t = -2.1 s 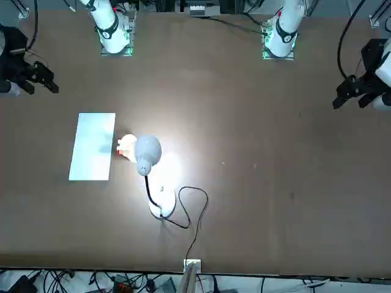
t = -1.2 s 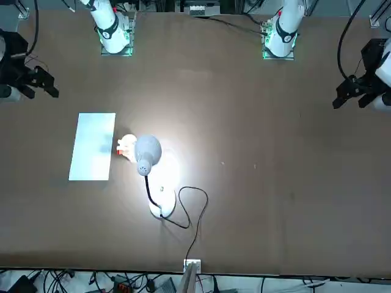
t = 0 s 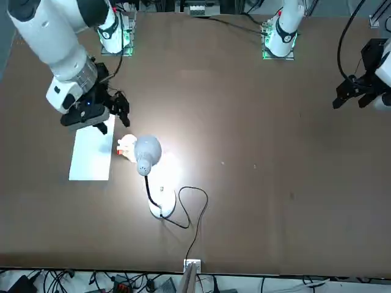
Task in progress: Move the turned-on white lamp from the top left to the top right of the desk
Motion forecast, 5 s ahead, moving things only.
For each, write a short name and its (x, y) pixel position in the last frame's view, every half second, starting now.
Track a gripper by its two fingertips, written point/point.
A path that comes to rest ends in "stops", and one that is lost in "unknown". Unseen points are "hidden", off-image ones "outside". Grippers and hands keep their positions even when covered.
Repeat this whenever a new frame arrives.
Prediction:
white gooseneck desk lamp: (155, 176) (155, 176) (155, 176) (155, 176) (155, 176) (155, 177) (155, 176) (130, 184) (86, 191) (37, 197) (13, 194)
left gripper: (105, 134)/(128, 126) (121, 143)/(144, 138) (128, 156)/(151, 151) (132, 168)/(155, 162) (134, 173)/(155, 168) (136, 174)/(155, 170) (134, 175)/(153, 172) (101, 186)/(122, 188) outside outside outside

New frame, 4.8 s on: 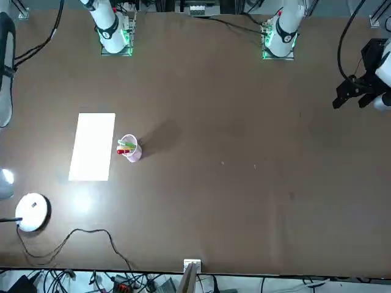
white gooseneck desk lamp: (12, 200) (14, 188) (17, 176) (21, 172) (21, 179) (23, 179) (27, 169) (26, 173) (29, 172) (30, 171) (32, 170)

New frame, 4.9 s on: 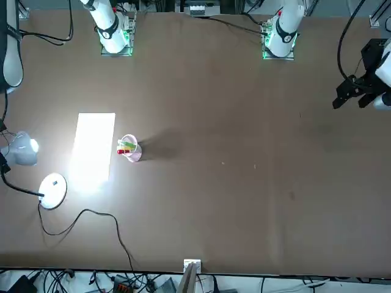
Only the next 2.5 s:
left gripper: (0, 157)/(9, 170) (0, 157)/(10, 170) outside outside (48, 101)/(57, 103) (49, 102)/(74, 101)

